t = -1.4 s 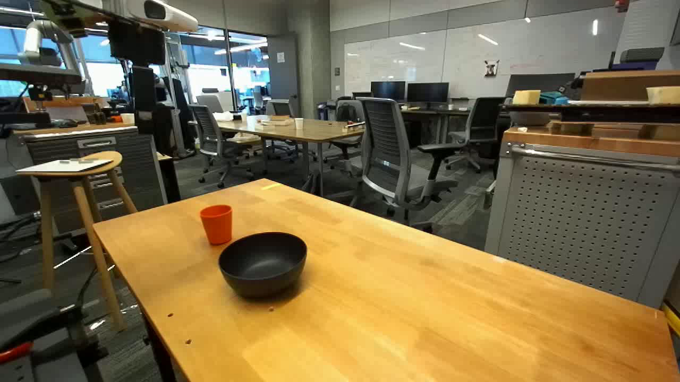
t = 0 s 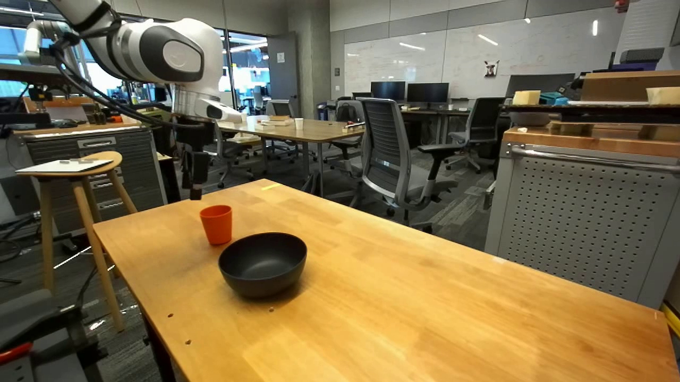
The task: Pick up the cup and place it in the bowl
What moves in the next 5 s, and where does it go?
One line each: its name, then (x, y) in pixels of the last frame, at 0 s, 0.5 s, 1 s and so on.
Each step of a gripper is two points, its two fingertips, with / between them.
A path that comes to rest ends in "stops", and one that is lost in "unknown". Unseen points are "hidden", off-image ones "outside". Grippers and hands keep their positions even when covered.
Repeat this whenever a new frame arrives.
orange cup: (217, 224) (217, 224) (217, 224) (217, 224) (220, 223) (236, 209) (249, 193) (247, 220) (255, 242) (265, 255) (264, 258)
gripper: (196, 200)/(188, 190) (212, 212)/(204, 203) (227, 218)/(220, 210) (226, 228)/(223, 224) (223, 223)/(223, 222) (239, 205)/(239, 205) (247, 188)/(247, 187) (231, 223)/(231, 222) (249, 242)/(250, 241) (252, 255)/(258, 246) (227, 220)/(235, 202)

